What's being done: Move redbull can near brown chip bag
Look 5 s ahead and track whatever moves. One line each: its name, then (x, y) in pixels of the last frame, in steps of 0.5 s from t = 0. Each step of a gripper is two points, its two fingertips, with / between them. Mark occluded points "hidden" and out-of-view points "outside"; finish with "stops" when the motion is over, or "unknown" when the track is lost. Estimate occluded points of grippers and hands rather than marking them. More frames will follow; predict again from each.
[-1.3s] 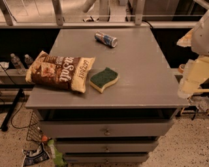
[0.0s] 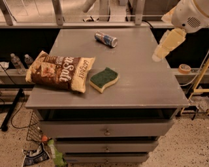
Red Bull can: (106, 39) (106, 39) (106, 39) (106, 39) (106, 39) (106, 39) (106, 39) (104, 40) (101, 39) (97, 41) (94, 43)
robot gripper: (156, 59)/(163, 19) (149, 56)/(157, 22) (136, 44)/(143, 24) (124, 43)/(131, 25) (112, 41)/(119, 26) (103, 42)/(110, 29) (100, 46)/(107, 33) (102, 44)/(106, 36) (101, 43)/(103, 37) (98, 44)/(100, 38) (96, 46)/(97, 39)

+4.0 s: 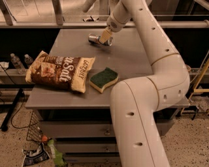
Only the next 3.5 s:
Red Bull can: (101, 39) (97, 41) (94, 43) (89, 46) (79, 49) (70, 52) (67, 54) (66, 54)
robot gripper: (101, 43)/(103, 37) (98, 44)/(100, 38) (96, 46)/(97, 39) (92, 48)/(93, 41) (84, 50)/(83, 43) (76, 53)/(74, 46) (72, 55)/(70, 45) (71, 56)/(68, 43)

